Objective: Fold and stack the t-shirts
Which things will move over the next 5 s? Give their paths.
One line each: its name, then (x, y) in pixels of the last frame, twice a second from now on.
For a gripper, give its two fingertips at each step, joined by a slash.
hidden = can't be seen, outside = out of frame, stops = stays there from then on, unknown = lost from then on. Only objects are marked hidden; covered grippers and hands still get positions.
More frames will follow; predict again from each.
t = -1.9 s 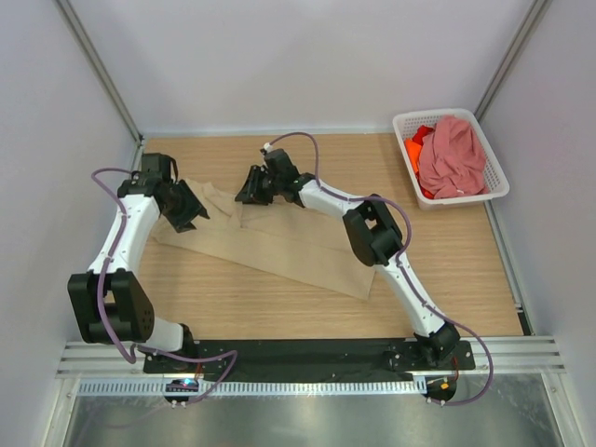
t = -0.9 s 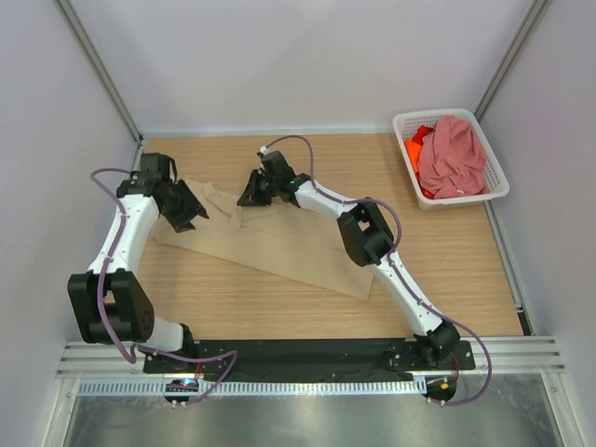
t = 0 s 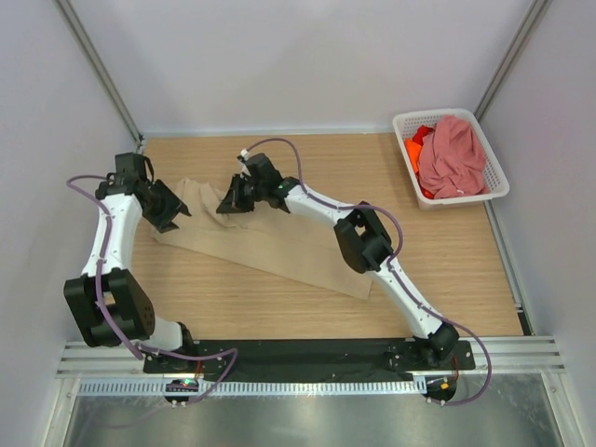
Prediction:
robot's left gripper: (178, 225)/(188, 214) (174, 229)/(183, 217) (179, 229)/(188, 217) (180, 229)/(189, 218) (183, 234)/(191, 222) (194, 231)/(201, 221) (187, 241)/(194, 229) (167, 261)/(175, 241) (166, 258)/(173, 238) (160, 260)/(168, 241) (188, 233)/(202, 218)
robot's right gripper: (219, 212)/(219, 212) (209, 214)/(214, 216) (212, 216)/(217, 218) (218, 223)/(220, 224) (222, 234)/(223, 234) (224, 235)/(226, 235) (241, 220)/(250, 222) (283, 225)/(297, 225) (321, 256)/(337, 257) (335, 252)/(352, 251) (339, 240)/(363, 234)

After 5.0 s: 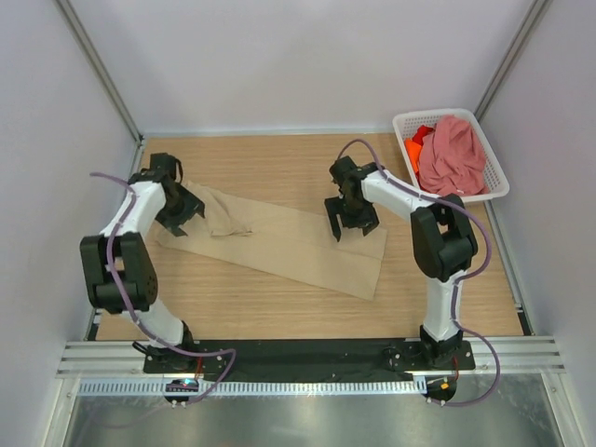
beige t-shirt: (276, 240) (276, 240) (291, 239) (282, 243) (283, 244) (285, 244) (282, 241) stops
robot's left gripper: (187, 233)/(201, 217) (189, 232)/(204, 220) (215, 204)/(231, 196) (232, 187)/(247, 178) (237, 185)/(255, 178) (252, 206)/(268, 200) (245, 195)/(259, 188) (241, 193)/(260, 185) (223, 219)/(246, 210) (234, 187)/(254, 179) (232, 187)/(249, 181)
robot's right gripper: (339, 239)/(363, 234) (340, 244)/(365, 239) (337, 260)/(362, 260) (297, 281)/(323, 286) (313, 273)/(340, 269) (315, 274)/(343, 270) (301, 292)/(322, 287) (293, 286)/(320, 281) (337, 276)/(363, 273) (304, 277)/(331, 267) (282, 272)/(309, 263)

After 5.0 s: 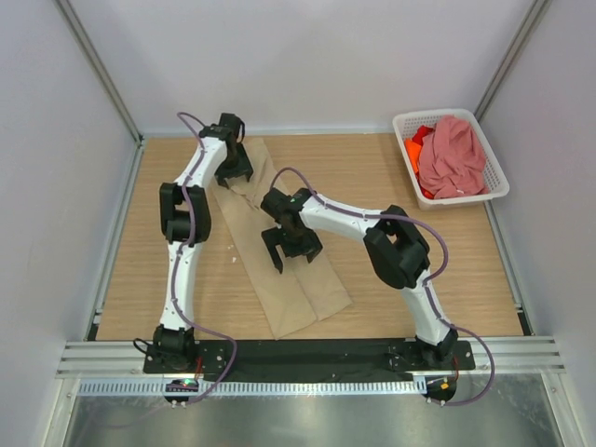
beige t-shirt: (278, 238) (283, 239) (284, 237) (298, 233) stops
robot's left gripper: (231, 187)/(248, 180) (253, 181)/(271, 177) (277, 172)/(294, 167) (277, 171)/(294, 164) (267, 163)/(289, 151) (249, 258)/(270, 252) (247, 303)/(263, 298) (250, 312)/(264, 308) (253, 318)/(264, 315) (257, 323)/(267, 320) (261, 323)/(265, 322)
robot's right gripper: (281, 271)/(308, 261) (276, 272)/(305, 276) (271, 266)/(299, 276) (292, 262)/(322, 267) (299, 252)/(331, 252) (341, 296)/(356, 298) (346, 319)/(358, 322) (341, 315)/(351, 319) (341, 312)/(349, 316) stops

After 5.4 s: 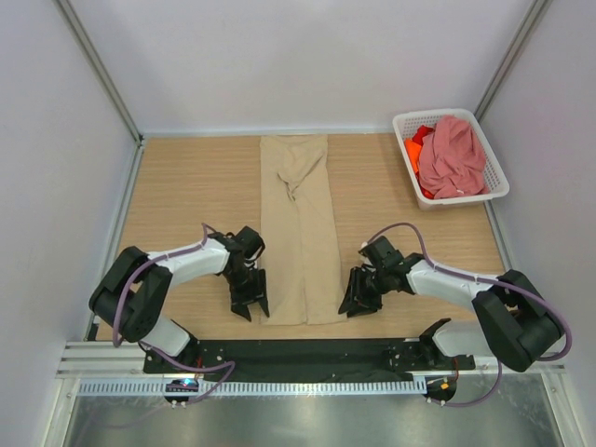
beige t-shirt: (301, 233) (301, 233) (301, 233) (300, 222) (300, 207) (299, 196) (298, 192) stops
robot's left gripper: (252, 319)/(268, 314) (259, 314)/(269, 311) (267, 313)/(267, 313) (270, 294)/(270, 294) (275, 238)/(275, 238) (266, 210)/(266, 210) (267, 197)/(267, 197) (266, 195)/(266, 194) (245, 196)/(259, 188) (233, 238)/(248, 230) (231, 242)/(246, 234)
robot's right gripper: (340, 311)/(348, 314) (338, 306)/(348, 309) (335, 309)/(339, 310) (345, 303)/(345, 303) (333, 244)/(333, 244) (327, 210)/(327, 210) (324, 200)/(324, 200) (322, 197)/(322, 197) (325, 177)/(341, 184) (284, 215)/(301, 214) (292, 207)/(303, 207)

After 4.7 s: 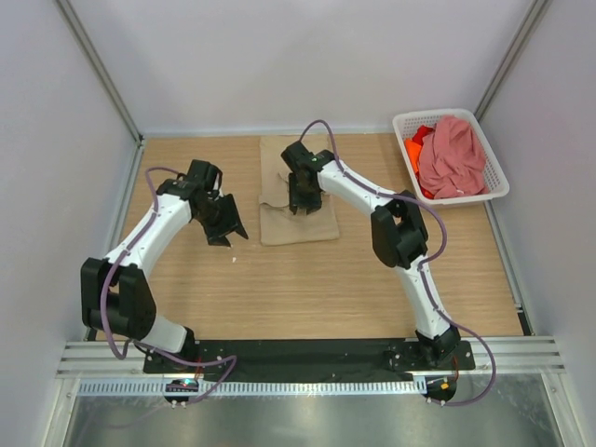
beige t-shirt: (297, 190) (297, 190) (297, 190) (297, 190) (297, 190) (298, 199) (295, 211) stops
robot's left gripper: (232, 244)/(246, 236) (231, 241)/(246, 234) (242, 225)/(256, 217) (267, 214)/(274, 210) (272, 236)/(277, 233) (266, 260)/(270, 257) (266, 238)/(273, 234) (264, 260)/(271, 256) (264, 261)/(271, 258) (263, 264)/(270, 261) (262, 270)/(268, 267)
robot's right gripper: (295, 213)/(306, 213) (290, 193)/(302, 194) (307, 164)/(324, 167) (320, 194)/(321, 194) (329, 232)/(329, 232) (340, 252)/(340, 252) (330, 206)/(335, 209) (323, 201)/(329, 204) (319, 203)/(325, 207) (325, 204)/(326, 205) (328, 199)/(328, 199)

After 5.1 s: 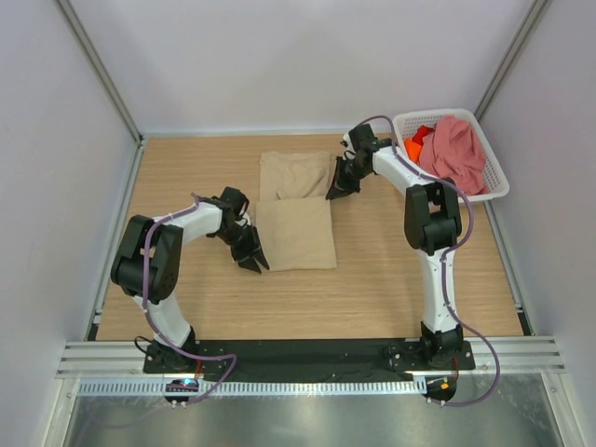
beige t-shirt: (295, 211) (296, 211) (296, 211) (297, 211) (298, 211) (298, 211) (298, 211) (298, 211) (298, 211) (299, 217) (300, 225)
robot's left gripper: (262, 271)/(268, 267) (264, 257)/(270, 253) (278, 212)/(282, 208) (282, 214)/(285, 211) (280, 214)/(283, 210) (261, 211)/(270, 204) (248, 247)/(262, 239) (253, 261)/(265, 255) (258, 261)/(267, 256) (265, 260)/(267, 259) (264, 267)/(264, 266)
robot's right gripper: (329, 199)/(329, 199) (329, 204)/(336, 206) (307, 191)/(308, 191) (292, 206)/(292, 206) (306, 203)/(306, 203) (317, 198)/(328, 203) (334, 239)/(350, 245) (332, 257)/(347, 262) (325, 254)/(339, 257) (323, 254)/(328, 256) (327, 260)/(327, 260)

